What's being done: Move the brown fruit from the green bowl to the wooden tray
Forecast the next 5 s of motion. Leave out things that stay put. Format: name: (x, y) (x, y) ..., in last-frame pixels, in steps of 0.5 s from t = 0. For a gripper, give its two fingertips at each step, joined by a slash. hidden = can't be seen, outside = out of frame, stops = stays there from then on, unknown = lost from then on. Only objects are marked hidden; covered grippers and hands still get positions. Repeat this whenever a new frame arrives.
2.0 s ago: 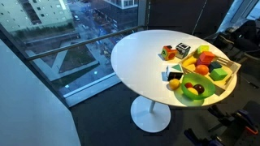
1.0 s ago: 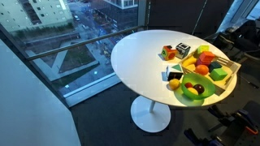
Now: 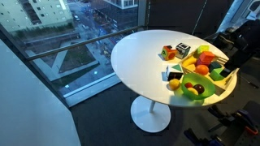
gripper: (236, 68)/(223, 76) (224, 66)/(212, 74) (213, 70)/(202, 78) (208, 73)/(197, 81) (208, 74)/(197, 81) (206, 79)/(195, 87) (202, 82)/(191, 89) (199, 86)/(188, 91) (198, 86)/(187, 92) (194, 89)/(188, 92) (192, 89)/(191, 89)

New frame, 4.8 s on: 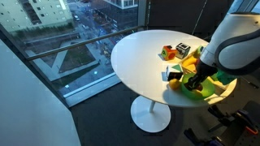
dark brown round fruit: (197, 87) (196, 87) (195, 86) (195, 86) (195, 86) (194, 86) (193, 86) (193, 86) (192, 86) (192, 85) (194, 82)
gripper: (193, 88)/(190, 90) (192, 87)/(192, 88) (196, 83)/(189, 87) (199, 80)/(188, 86) (197, 80)/(187, 87) (197, 82)/(187, 89) (196, 83)/(186, 89) (195, 83)/(188, 88) (194, 84)/(189, 87) (196, 83)/(190, 86) (198, 79)/(192, 82)

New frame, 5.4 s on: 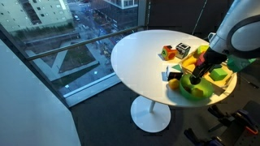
dark brown round fruit: (195, 80) (200, 74) (210, 70) (223, 72) (215, 77) (210, 77) stops
gripper: (199, 77)/(193, 80) (203, 71)/(197, 74) (215, 66)/(208, 69) (228, 68)/(221, 71) (232, 77)/(225, 80) (229, 76)/(224, 79) (235, 76)/(223, 81) (238, 76)/(227, 82) (245, 71)/(234, 78) (254, 61)/(241, 69) (253, 54)/(239, 62)

